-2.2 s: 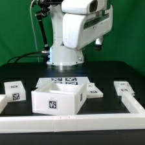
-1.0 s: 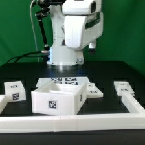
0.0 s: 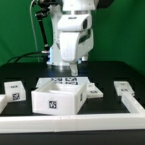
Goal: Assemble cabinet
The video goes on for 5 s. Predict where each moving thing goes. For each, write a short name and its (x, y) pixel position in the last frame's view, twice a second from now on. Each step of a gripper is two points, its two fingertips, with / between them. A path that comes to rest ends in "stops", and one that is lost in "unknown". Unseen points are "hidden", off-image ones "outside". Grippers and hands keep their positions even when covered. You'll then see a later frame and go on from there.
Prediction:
white cabinet body: (60, 97) (60, 97) (60, 97) (60, 97) (60, 97) (59, 97) (61, 98) (65, 100) (80, 101) (100, 102) (107, 102)
gripper: (75, 75)/(83, 68) (72, 85)/(80, 77) (71, 91)/(79, 82) (71, 94)/(79, 85) (74, 91)/(76, 88) (75, 90)/(75, 89) (74, 89)/(74, 88) (76, 90)/(76, 90) (84, 92)/(84, 91) (105, 94)/(104, 93) (112, 94)/(112, 93)

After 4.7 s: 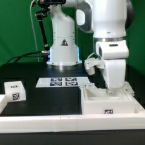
white cabinet door: (124, 88) (124, 88) (124, 88) (124, 88) (124, 88) (124, 88) (124, 88) (124, 88) (123, 89) (123, 89) (116, 79)
gripper: (110, 94)/(110, 94) (112, 93)/(112, 93) (111, 85)/(109, 78) (116, 75)/(118, 69) (117, 77)/(119, 71) (123, 83)/(123, 76) (126, 87)/(126, 80) (125, 88)/(125, 82) (123, 87)/(124, 85) (123, 87)/(123, 86) (118, 76)/(118, 75)

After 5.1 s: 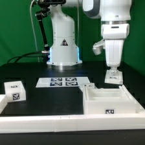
white cabinet body: (108, 102) (108, 102) (108, 102) (108, 102) (108, 102) (108, 102) (108, 102) (107, 102) (105, 101) stops
white cabinet door: (114, 77) (112, 77) (111, 80) (111, 82) (111, 82) (111, 82) (111, 82) (113, 86) (113, 91) (113, 93) (113, 93)
gripper: (115, 74)/(115, 74) (112, 74)/(112, 73) (110, 78)/(110, 77) (110, 78)/(110, 77) (111, 77)/(111, 77) (111, 78)/(111, 78) (111, 79)/(111, 78) (112, 81)/(112, 81) (113, 87)/(113, 86) (113, 91)/(113, 90) (113, 91)/(113, 90)

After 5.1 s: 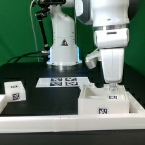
white cabinet door: (91, 90) (91, 90) (91, 90) (91, 90) (91, 90) (91, 90) (91, 90) (91, 90) (91, 90) (91, 90) (90, 86)
gripper: (113, 91)/(113, 89) (112, 80)/(111, 74) (111, 66)/(109, 62) (109, 68)/(106, 63) (104, 71)/(92, 67) (101, 73)/(89, 68) (96, 82)/(86, 76) (95, 88)/(85, 81) (93, 89)/(86, 83) (89, 88)/(89, 87) (89, 87)/(89, 86)

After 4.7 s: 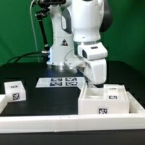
white cabinet door: (91, 90) (90, 83) (90, 77) (91, 77) (91, 78) (93, 79) (94, 80) (95, 80) (95, 80) (94, 81) (95, 82)
gripper: (89, 88)/(89, 87) (90, 81)/(90, 81) (90, 74)/(89, 74) (91, 74)/(91, 73) (92, 74)/(92, 74) (94, 76)/(94, 75) (95, 77)/(96, 76) (96, 77)/(96, 76) (96, 77)/(97, 76) (95, 78)/(95, 78) (96, 79)/(96, 78)

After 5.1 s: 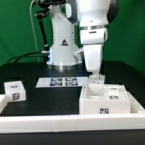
white cabinet body: (105, 101) (106, 101) (106, 101) (107, 102) (109, 102) stops
white cabinet door: (114, 94) (115, 94) (115, 94) (116, 94) (118, 94) stops
white cabinet door: (96, 82) (94, 82) (94, 83) (93, 83) (94, 84) (95, 85) (95, 86) (97, 91) (99, 94) (100, 95) (100, 95)
gripper: (96, 79)/(97, 79) (95, 80)/(95, 79) (94, 80)/(94, 79) (93, 80)/(93, 80) (94, 82)/(94, 81) (94, 82)/(94, 81) (94, 84)/(94, 83) (96, 88)/(96, 87) (98, 93)/(98, 92) (99, 93)/(98, 90) (95, 84)/(93, 78)

